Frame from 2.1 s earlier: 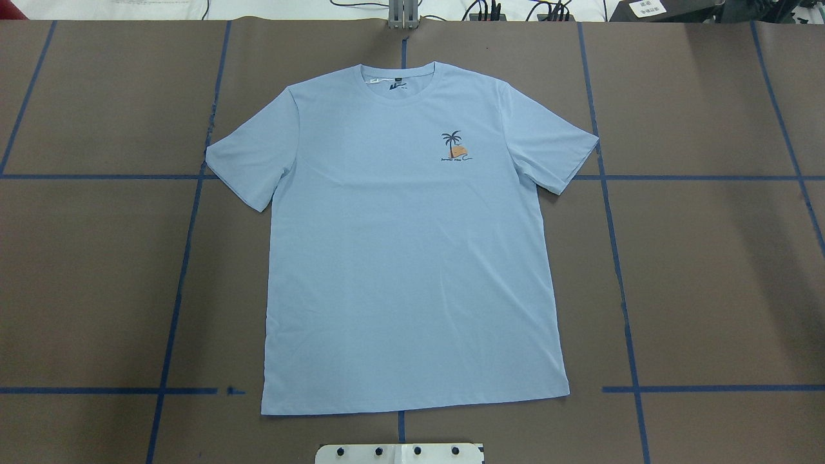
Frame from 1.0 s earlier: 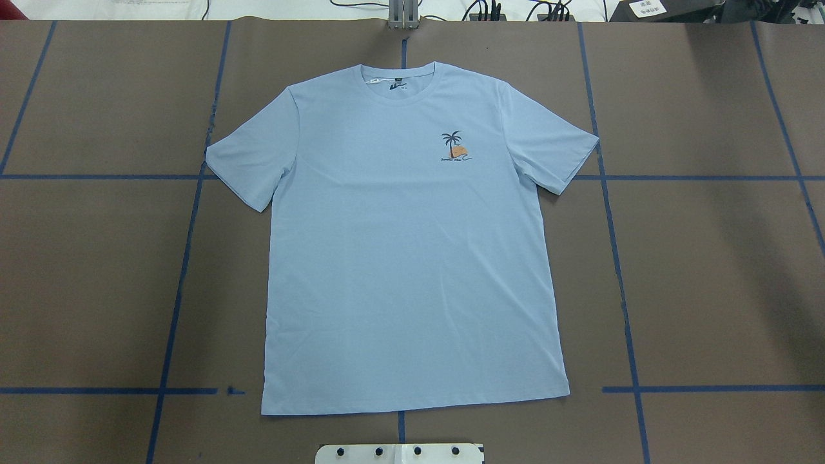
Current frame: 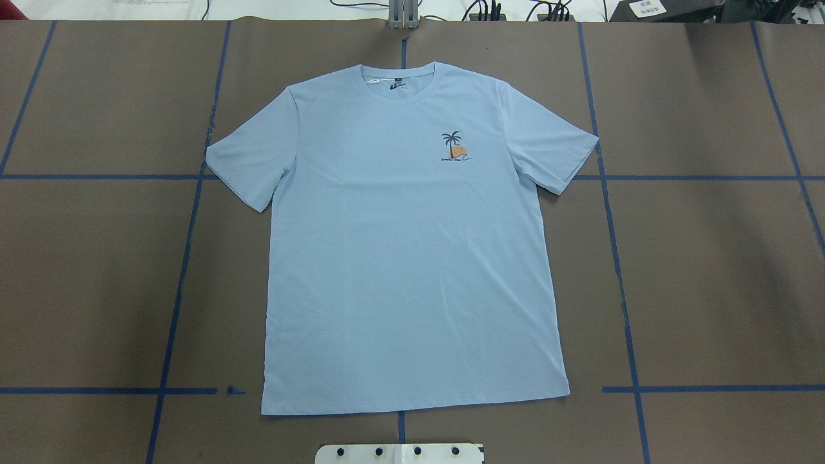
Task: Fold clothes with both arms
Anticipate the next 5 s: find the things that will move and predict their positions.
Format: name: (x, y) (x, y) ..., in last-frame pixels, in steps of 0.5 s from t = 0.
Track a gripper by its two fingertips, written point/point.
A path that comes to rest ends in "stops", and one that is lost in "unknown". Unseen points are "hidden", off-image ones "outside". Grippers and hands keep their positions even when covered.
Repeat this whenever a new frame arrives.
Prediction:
robot's right gripper: outside (698, 62)/(742, 55) (589, 75)/(628, 75) (579, 109)/(609, 107) (580, 128)/(604, 126) (575, 140)/(595, 138) (581, 138)/(581, 138) (562, 122)/(562, 122) (497, 116)/(498, 116) (465, 126)/(465, 126) (443, 132)/(457, 133)

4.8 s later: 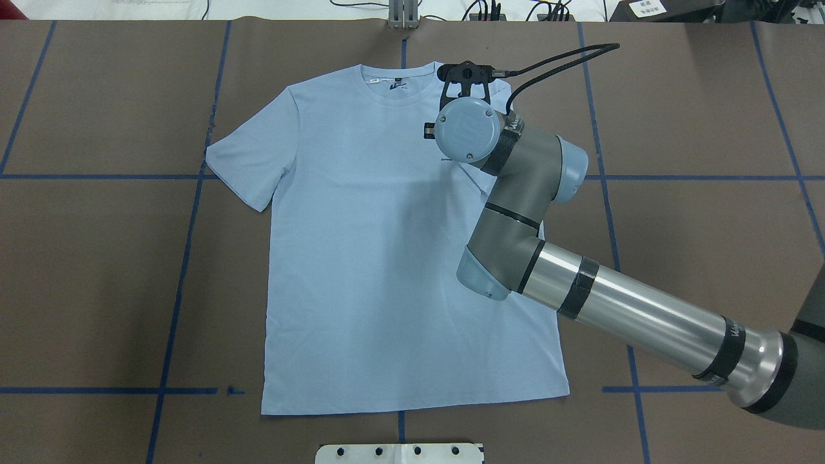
robot's left gripper: outside outside outside (39, 77)/(82, 83) (140, 98)/(172, 97) (185, 129)/(209, 126) (199, 145)/(222, 142) (201, 151)/(223, 148) (205, 154)/(223, 152) (220, 153)/(222, 153) (251, 140)/(252, 139)
robot's right gripper: (458, 133)/(461, 133) (422, 118)/(456, 120) (482, 57)/(534, 53) (634, 28)/(683, 19) (698, 42)/(746, 33) (703, 48)/(750, 39) stops

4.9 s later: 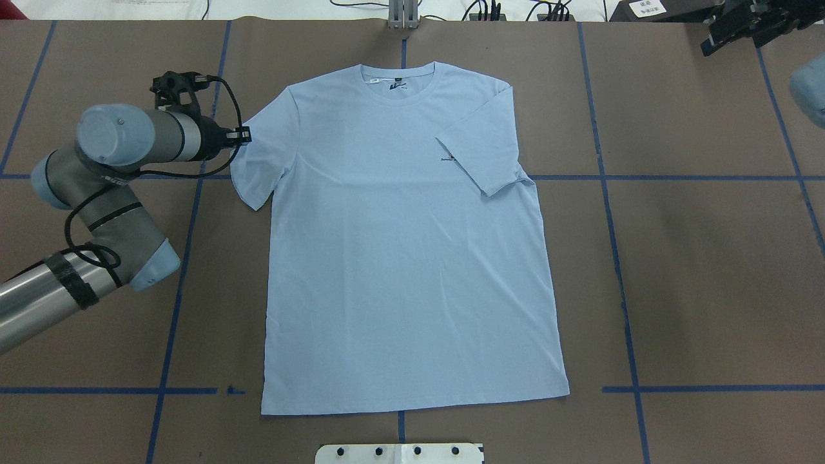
robot's left gripper: (245, 141)/(246, 140) (292, 144)/(293, 144) (319, 147)/(320, 146) (328, 142)/(333, 141) (315, 143)/(353, 138) (290, 169)/(337, 164) (285, 235)/(333, 229) (281, 328)/(325, 314) (268, 385)/(298, 373) (262, 401)/(293, 390) (261, 412)/(292, 401)
robot's right gripper: (704, 51)/(752, 43) (705, 52)/(753, 43) (705, 53)/(752, 45) (705, 53)/(752, 45) (697, 58)/(744, 49) (642, 99)/(684, 96) (587, 196)/(630, 201) (545, 283)/(589, 296) (533, 311)/(575, 325) stops

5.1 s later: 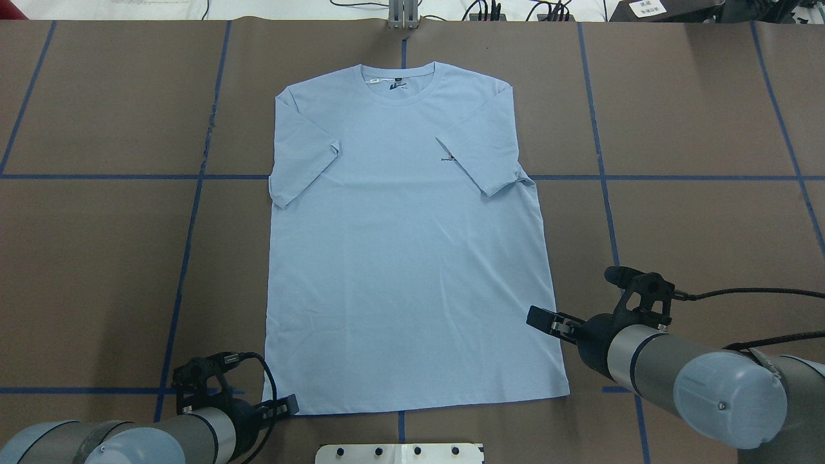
robot's left gripper: (261, 412)/(292, 402) (264, 412)/(290, 404) (280, 408)/(280, 408) (283, 408)/(283, 408) (287, 409)/(287, 409) (291, 409)/(291, 409) stops
robot's right gripper: (532, 312)/(575, 326) (531, 312)/(575, 326) (528, 316)/(571, 330) (534, 341)/(568, 354) (541, 361)/(573, 371) (545, 364)/(576, 373) (547, 372)/(569, 378) (546, 377)/(569, 383) (547, 379)/(570, 385) (558, 379)/(567, 381) (564, 375)/(565, 375)

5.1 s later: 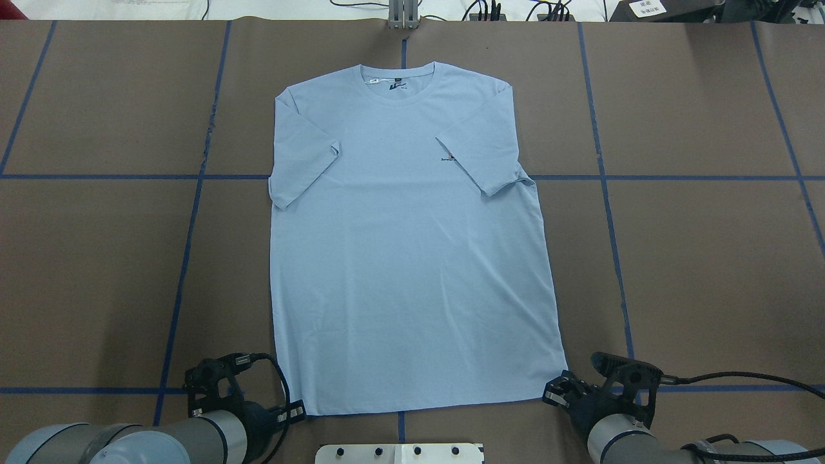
light blue T-shirt: (409, 244) (405, 265) (397, 272) (390, 218) (386, 196) stops
robot's left gripper: (294, 410)/(295, 409) (267, 429)/(268, 429) (237, 375)/(237, 375) (221, 245)/(222, 245) (227, 160)/(227, 160) (244, 131)/(244, 131) (257, 133)/(257, 133) (257, 136)/(258, 136) (253, 133)/(276, 132) (242, 196)/(287, 194) (256, 251)/(291, 246)
robot's right gripper: (564, 375)/(565, 375) (572, 378)/(573, 378) (576, 344)/(577, 344) (549, 238)/(551, 238) (532, 130)/(533, 131) (506, 100)/(507, 100) (506, 112)/(507, 112) (500, 125)/(501, 125) (485, 122)/(508, 124) (479, 124)/(526, 124) (482, 126)/(529, 126)

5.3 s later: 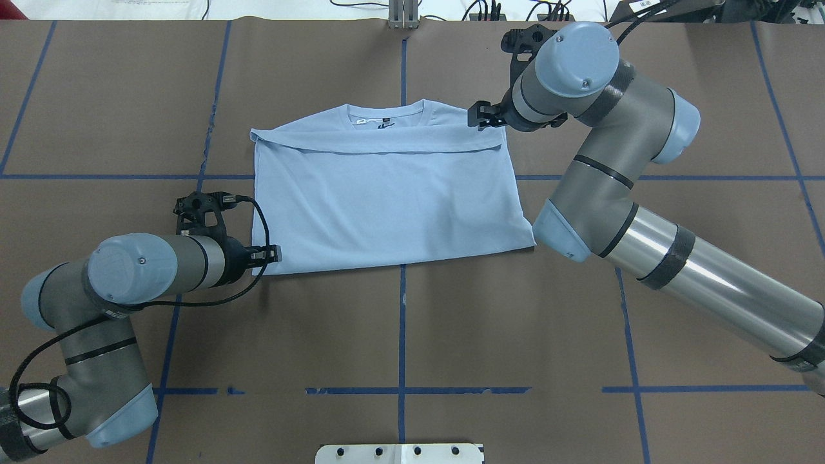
light blue T-shirt: (387, 191) (387, 191) (387, 191) (382, 191) (354, 188) (306, 174) (280, 154) (278, 152) stops
robot's left gripper: (254, 257)/(278, 254) (252, 260)/(275, 257) (257, 263)/(275, 261) (256, 262)/(256, 262) (194, 206)/(195, 206) (168, 117)/(168, 117) (149, 65)/(151, 66) (137, 72)/(172, 80) (148, 85)/(192, 92) (157, 94)/(200, 100) (160, 96)/(203, 102)
robot's right gripper: (481, 126)/(529, 127) (482, 128)/(529, 128) (482, 130)/(529, 130) (481, 131)/(529, 131) (481, 132)/(528, 132) (480, 132)/(527, 132) (476, 133)/(523, 133) (431, 132)/(477, 141) (383, 143)/(421, 156) (371, 165)/(397, 172) (377, 179)/(397, 182)

